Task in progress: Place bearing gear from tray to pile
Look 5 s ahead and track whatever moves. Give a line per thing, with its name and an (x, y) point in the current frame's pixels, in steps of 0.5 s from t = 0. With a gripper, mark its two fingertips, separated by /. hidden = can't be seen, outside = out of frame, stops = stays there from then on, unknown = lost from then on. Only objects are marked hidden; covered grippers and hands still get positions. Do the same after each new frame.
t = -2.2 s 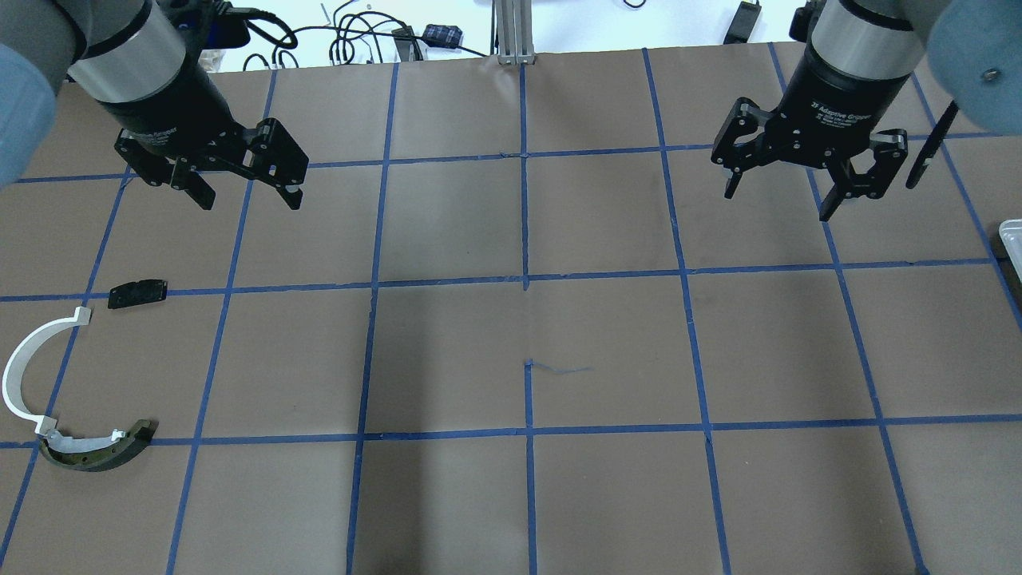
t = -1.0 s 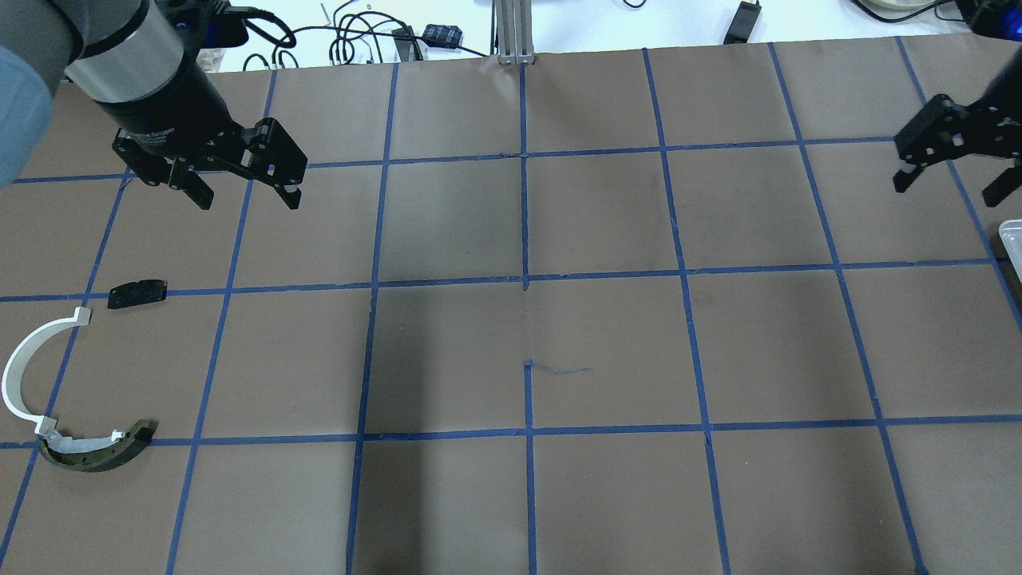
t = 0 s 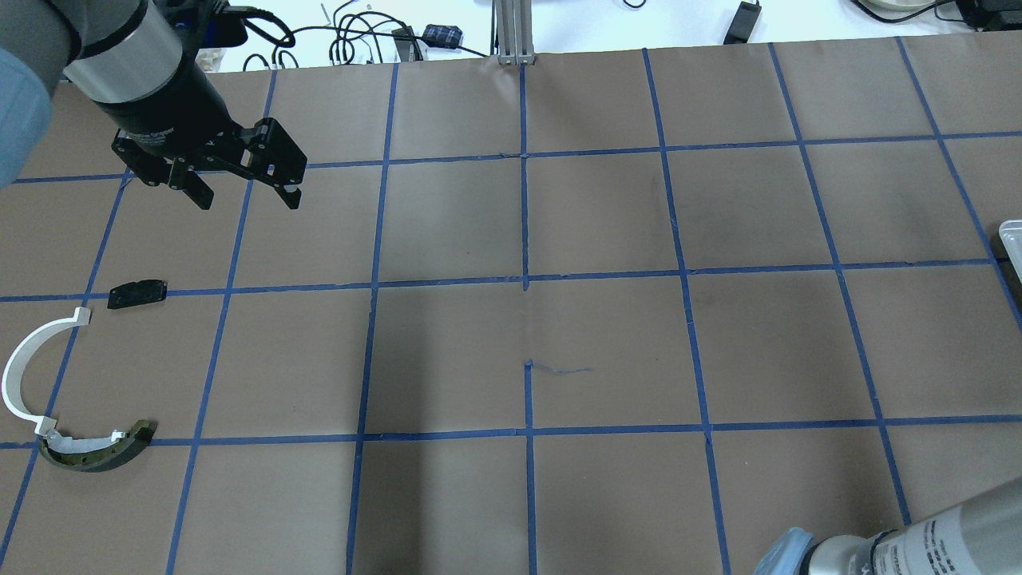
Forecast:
small black bearing gear: hidden hidden hidden hidden hidden hidden hidden (724, 225) (554, 286) (520, 321) (509, 331)
robot's left gripper: (214, 203)/(294, 202) (215, 204)/(295, 203) (215, 204)/(295, 203) (215, 204)/(295, 203) (215, 204)/(295, 203) (215, 204)/(295, 203) (215, 205)/(295, 205) (218, 216)/(297, 216) (220, 221)/(299, 221) (219, 222)/(297, 221) (230, 230)/(308, 228)
robot's right gripper: outside outside outside outside outside outside (941, 208)/(954, 202) (702, 217)/(718, 217) (553, 291)/(569, 292) (511, 334)/(526, 336) (512, 297)/(561, 300)

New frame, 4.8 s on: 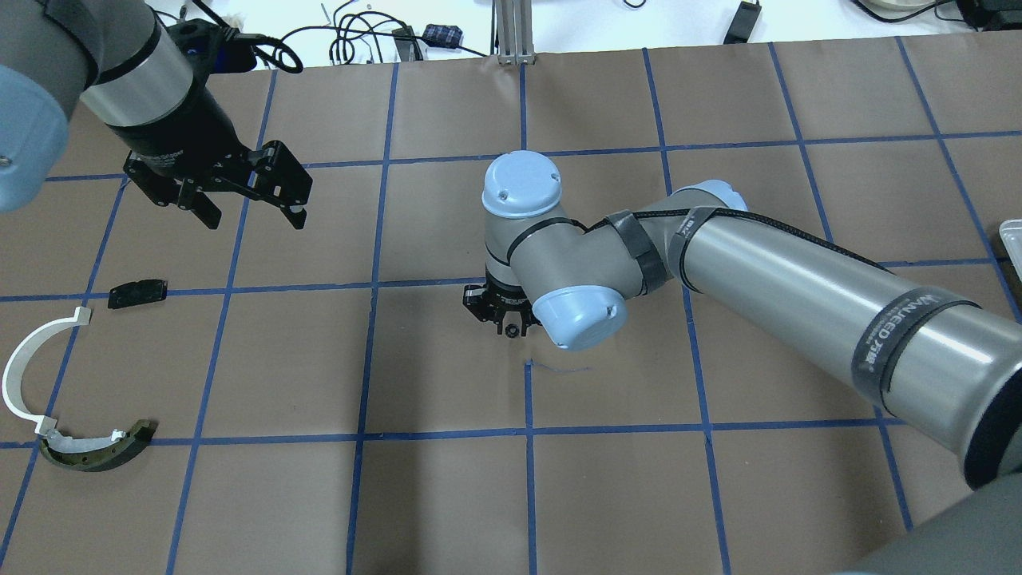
small black bearing gear: (511, 331) (507, 332) (506, 332) (506, 332) (506, 332) (507, 332) (512, 329) (496, 307) (411, 293) (214, 283) (157, 314)
robot's left gripper: (226, 227)/(304, 226) (281, 232)/(355, 228) (407, 271)/(474, 270) (442, 301)/(502, 300) (469, 320)/(527, 318) (489, 335)/(543, 329) (506, 334)/(531, 332) (489, 314)/(507, 314) (345, 274)/(363, 277) (188, 287)/(205, 291) (147, 316)/(164, 318)
robot's right gripper: (504, 322)/(537, 324) (589, 235)/(648, 239) (800, 173)/(864, 190) (977, 198)/outside outside outside outside outside outside outside outside

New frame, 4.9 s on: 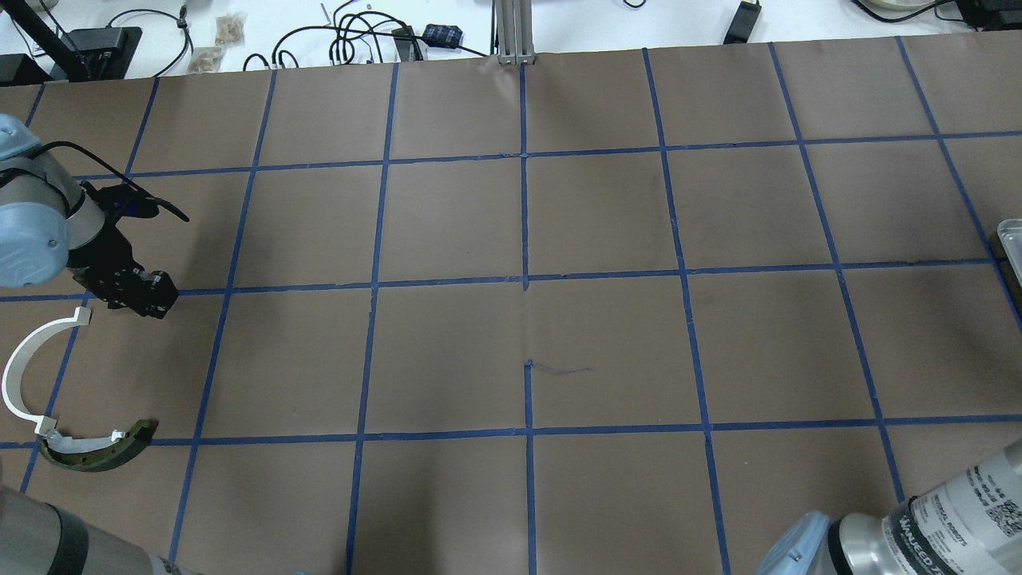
small black bearing gear: (156, 311) (158, 335) (158, 337) (158, 337) (158, 337) (158, 337) (158, 337) (158, 337) hidden hidden hidden
small black bearing gear: hidden hidden (947, 179) (736, 196) (560, 252) (508, 296) (495, 308) stops
robot's left gripper: (151, 313)/(168, 315) (140, 325)/(160, 326) (135, 282)/(169, 284) (182, 245)/(226, 236) (225, 231)/(276, 209) (257, 233)/(309, 204) (266, 239)/(324, 217) (378, 262)/(440, 246) (448, 288)/(506, 280) (453, 297)/(508, 292) (465, 306)/(514, 303)
robot's right gripper: outside outside (933, 173)/(951, 177) (706, 185)/(721, 191) (556, 249)/(569, 257) (500, 304)/(512, 312) (512, 265)/(550, 288) (671, 175)/(734, 196) (748, 156)/(827, 174) (756, 168)/(838, 183) (738, 172)/(820, 185)

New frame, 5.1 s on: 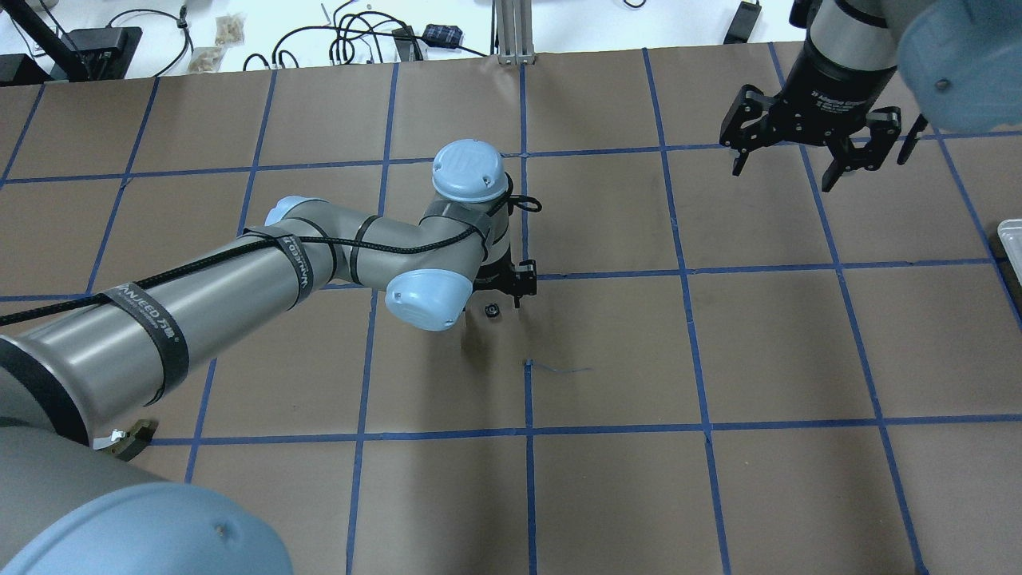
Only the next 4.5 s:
small black bearing gear: (492, 310) (490, 305) (488, 300) (471, 286) (278, 254) (202, 287) (189, 314) stops
robot's left gripper: (466, 308)/(514, 304) (467, 315)/(511, 313) (480, 309)/(498, 307) (420, 275)/(438, 274) (264, 257)/(283, 260) (188, 292)/(204, 295) (177, 316)/(193, 318) (149, 292)/(196, 299) (192, 207)/(259, 211) (245, 173)/(323, 177)

